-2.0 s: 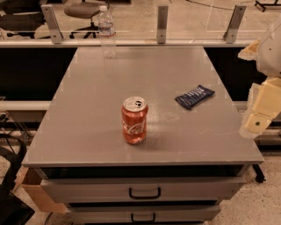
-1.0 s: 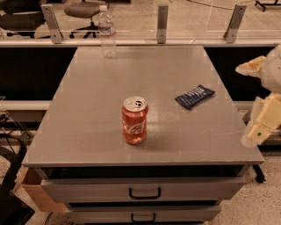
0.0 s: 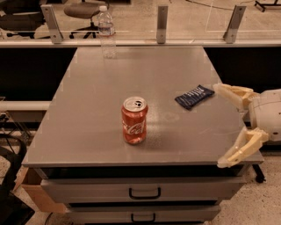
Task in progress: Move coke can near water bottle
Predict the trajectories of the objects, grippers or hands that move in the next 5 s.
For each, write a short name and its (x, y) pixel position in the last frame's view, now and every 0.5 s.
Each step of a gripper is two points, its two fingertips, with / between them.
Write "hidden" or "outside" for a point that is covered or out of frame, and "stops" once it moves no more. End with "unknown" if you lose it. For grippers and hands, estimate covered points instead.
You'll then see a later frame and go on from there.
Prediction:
red coke can: (135, 120) (135, 120) (135, 120) (135, 120) (135, 120) (135, 120) (135, 120) (134, 121) (133, 121) (128, 118) (120, 104)
robot gripper: (215, 87)/(219, 164) (211, 76)/(210, 155) (203, 79)/(196, 155) (188, 84)/(175, 156) (169, 89)/(152, 154) (159, 90)/(140, 151) (144, 94)/(127, 142) (137, 100)/(124, 135) (131, 105)/(121, 128) (127, 101)/(117, 126) (119, 87)/(108, 112)

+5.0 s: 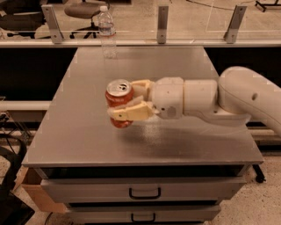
red coke can: (120, 104) (104, 69) (90, 37) (96, 26) (110, 23) (115, 21) (120, 25) (125, 31) (125, 38) (125, 45) (126, 47)
robot gripper: (119, 87)/(108, 112) (102, 53)/(90, 75) (90, 24)/(73, 40) (96, 15)/(80, 26) (110, 13)/(96, 22) (114, 12)/(102, 20) (119, 17)/(108, 23) (123, 24)/(114, 30) (123, 31)/(115, 37) (124, 38)/(116, 43) (124, 40)/(116, 46)

